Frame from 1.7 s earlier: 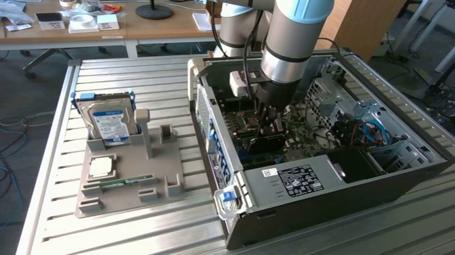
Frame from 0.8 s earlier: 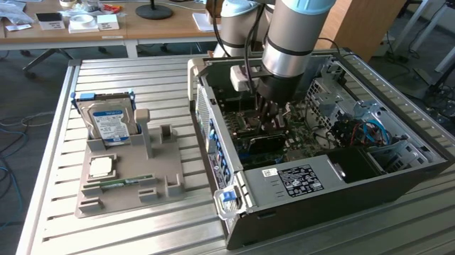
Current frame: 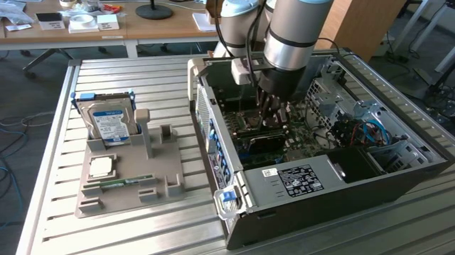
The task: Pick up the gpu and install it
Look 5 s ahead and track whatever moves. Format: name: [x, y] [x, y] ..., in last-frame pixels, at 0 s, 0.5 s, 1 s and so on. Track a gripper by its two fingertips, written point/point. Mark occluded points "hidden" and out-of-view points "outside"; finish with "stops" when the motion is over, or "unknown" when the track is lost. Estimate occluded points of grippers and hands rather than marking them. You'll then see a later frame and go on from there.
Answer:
gripper: [263, 128]/[263, 128] [263, 125]/[263, 126] [264, 122]/[264, 122] [265, 119]/[265, 119] stops

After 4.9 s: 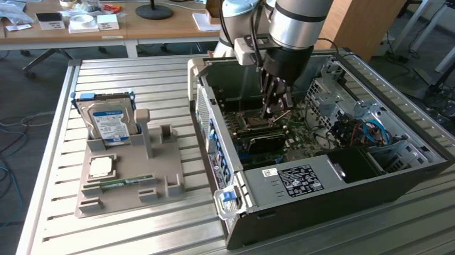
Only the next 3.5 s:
gripper: [266, 116]/[266, 116] [266, 115]/[266, 116] [267, 114]/[267, 114] [268, 111]/[268, 111] [269, 108]/[269, 108] [269, 106]/[269, 106] stops

